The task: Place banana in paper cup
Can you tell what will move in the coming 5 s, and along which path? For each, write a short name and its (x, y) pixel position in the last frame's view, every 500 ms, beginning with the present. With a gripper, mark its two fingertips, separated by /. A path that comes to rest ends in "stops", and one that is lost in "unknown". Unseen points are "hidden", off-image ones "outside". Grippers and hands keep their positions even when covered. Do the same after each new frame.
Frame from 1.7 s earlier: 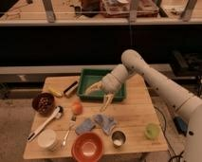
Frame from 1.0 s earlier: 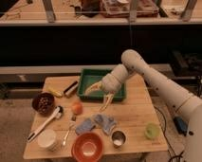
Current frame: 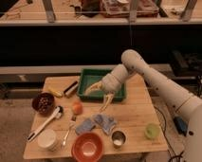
robot's right gripper: (100, 110)/(85, 94) (101, 109)/(89, 91) (101, 100)/(100, 80) (104, 95)/(108, 75) (92, 86)/(93, 67) (74, 74)/(73, 57) (66, 72)/(64, 56) (65, 84)/(62, 69) (62, 89)/(59, 74) (58, 88)/(54, 74) (54, 90)/(50, 76)

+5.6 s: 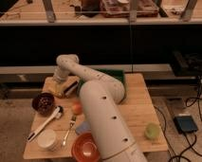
yellow banana: (55, 92) (56, 92) (56, 92) (54, 91) (54, 91) (57, 97) (59, 105) (60, 108) (57, 115) (54, 121) (51, 126)
robot's right gripper: (55, 92)/(52, 79) (56, 95)/(53, 83) (54, 92)/(54, 88) (58, 89)/(58, 88) (61, 87)/(61, 86) (66, 93)/(66, 92) (68, 99)/(67, 97) (69, 100)/(68, 98) (65, 106)/(63, 105) (58, 114)/(57, 113) (55, 116)/(54, 116)

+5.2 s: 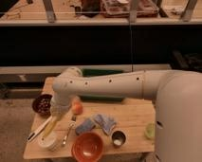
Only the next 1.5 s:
yellow banana: (50, 128) (50, 130) (50, 130) (57, 129)
white paper cup: (48, 140) (48, 140) (48, 140) (54, 136)
robot's right gripper: (55, 117)/(54, 116) (56, 118)/(52, 117) (62, 121)/(45, 113) (65, 121)/(42, 110)

